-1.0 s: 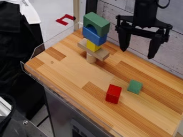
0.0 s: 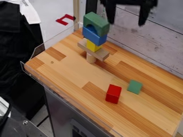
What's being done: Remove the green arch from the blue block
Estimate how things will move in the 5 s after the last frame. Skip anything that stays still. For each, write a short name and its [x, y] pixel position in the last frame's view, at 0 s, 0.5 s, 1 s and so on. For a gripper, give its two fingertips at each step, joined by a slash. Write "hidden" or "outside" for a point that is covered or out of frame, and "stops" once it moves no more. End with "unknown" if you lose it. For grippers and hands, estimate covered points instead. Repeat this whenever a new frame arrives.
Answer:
green arch block: [97, 24] [97, 24] [97, 24] [97, 24] [97, 24] [97, 24] [96, 24] [96, 24] [89, 21] [78, 51] [74, 63]
black robot gripper: [112, 23]/[141, 25] [104, 9]/[130, 5] [100, 12]/[122, 4] [92, 15]/[111, 6] [87, 20]/[106, 11] [88, 24]/[105, 17] [91, 26]/[102, 21] [90, 25]/[102, 20] [84, 23]/[96, 17] [73, 53]/[85, 47] [69, 67]/[80, 59]

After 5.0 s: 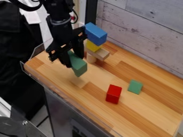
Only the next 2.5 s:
green arch block: [74, 63] [74, 64] [75, 69] [72, 76] stops
black robot gripper: [69, 67]/[80, 59] [71, 68]/[80, 60] [71, 74]/[80, 66] [68, 77]/[79, 69] [68, 69]/[84, 57] [67, 36]/[85, 26]

